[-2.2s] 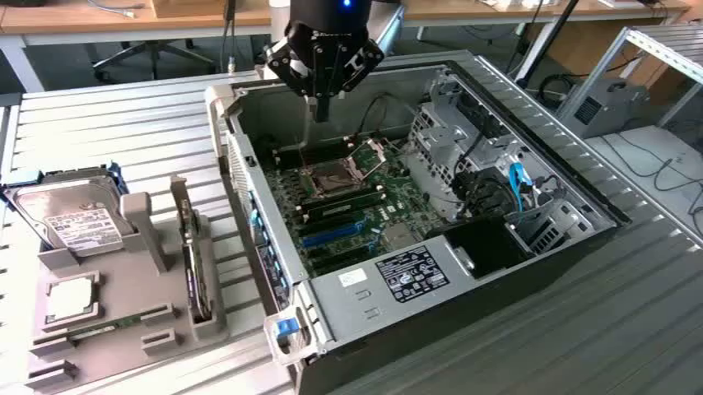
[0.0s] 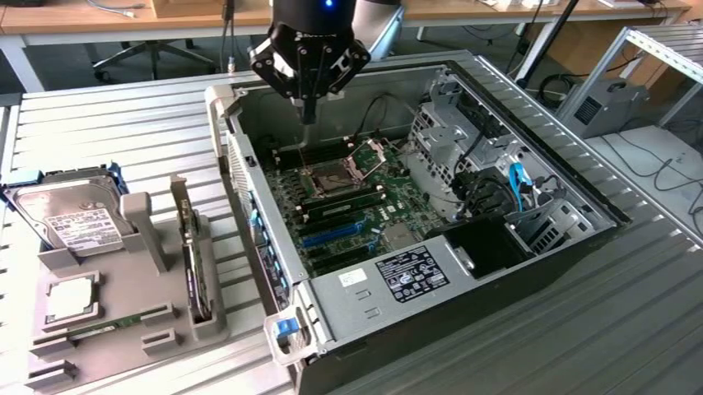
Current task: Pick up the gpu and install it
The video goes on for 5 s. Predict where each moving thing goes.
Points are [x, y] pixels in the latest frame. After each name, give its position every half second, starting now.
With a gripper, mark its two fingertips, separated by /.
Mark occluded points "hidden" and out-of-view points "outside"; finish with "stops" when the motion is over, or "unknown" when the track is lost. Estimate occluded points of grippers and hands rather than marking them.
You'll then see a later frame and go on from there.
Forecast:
gripper: [308, 119]/[307, 119] [306, 119]/[305, 119] [303, 119]/[303, 120] [301, 120]/[301, 120] [298, 120]/[298, 120] [295, 121]/[295, 121] [293, 121]/[292, 122] [290, 122]/[289, 122] [286, 123]/[286, 123] [282, 123]/[282, 123] [279, 124]/[278, 124]

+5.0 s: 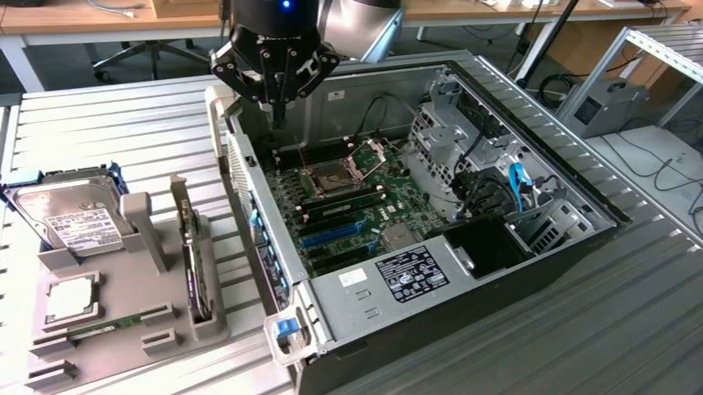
gripper: [279, 124]/[278, 124] [275, 125]/[274, 125] [272, 125]/[271, 125] [268, 126]/[267, 126] [264, 127]/[263, 127] [261, 127]/[260, 127] [258, 128]/[257, 128] [255, 128]/[255, 128] [253, 129]/[252, 129] stops

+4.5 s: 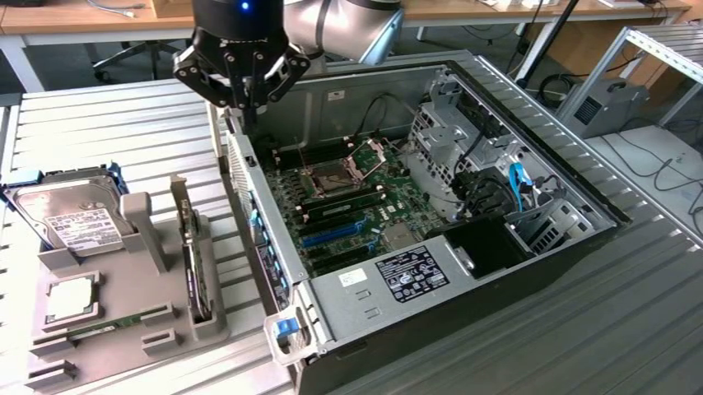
gripper: [251, 129]/[251, 129] [249, 129]/[249, 129] [246, 130]/[245, 130] [243, 130]/[242, 131] [240, 131]/[239, 131] [236, 132]/[236, 132] [233, 132]/[233, 132] [230, 133]/[229, 133] [226, 134]/[225, 134] [221, 134]/[221, 134] [218, 135]/[217, 135]

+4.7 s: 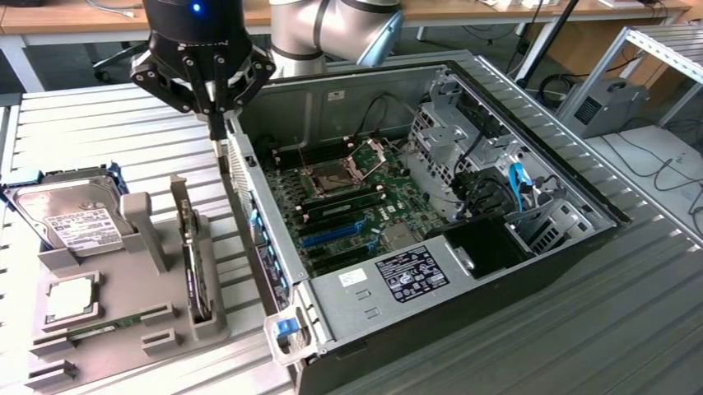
gripper: [220, 135]/[219, 135] [216, 135]/[216, 135] [213, 136]/[212, 136] [209, 137]/[208, 137] [204, 137]/[204, 138] [201, 138]/[200, 138] [196, 139]/[195, 139] [191, 140]/[190, 140] [185, 141]/[185, 141] [181, 142]/[181, 142] [178, 142]/[177, 142]

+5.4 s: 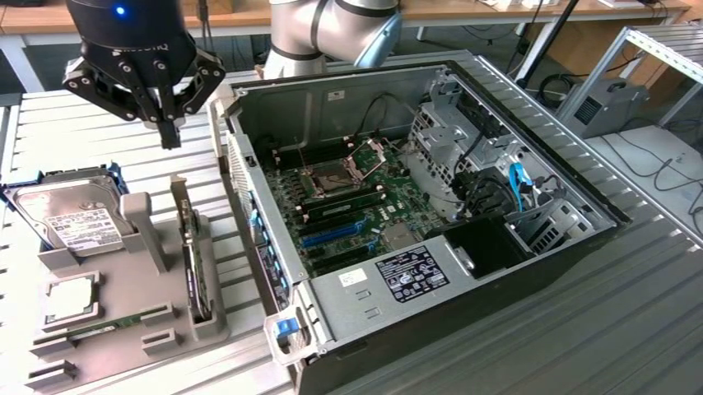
gripper: [174, 143]/[173, 143] [168, 144]/[168, 144] [165, 144]/[165, 145] [165, 145]/[165, 145] [166, 147]/[165, 147] [166, 149]/[166, 149] [167, 153]/[166, 153] [168, 155]/[167, 155] [168, 157]/[167, 157] stops

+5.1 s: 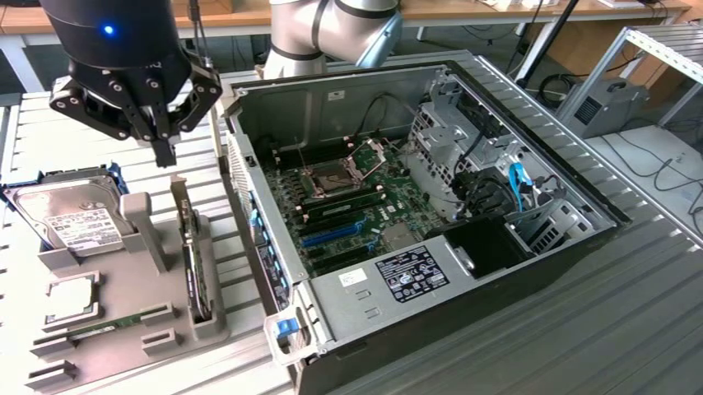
gripper: [169, 161]/[168, 161] [170, 164]/[169, 164] [170, 166]/[169, 166] [170, 167]/[170, 167] [171, 169]/[170, 170] [171, 171]/[171, 171] [172, 172]/[171, 173] [172, 174]/[171, 174] stops

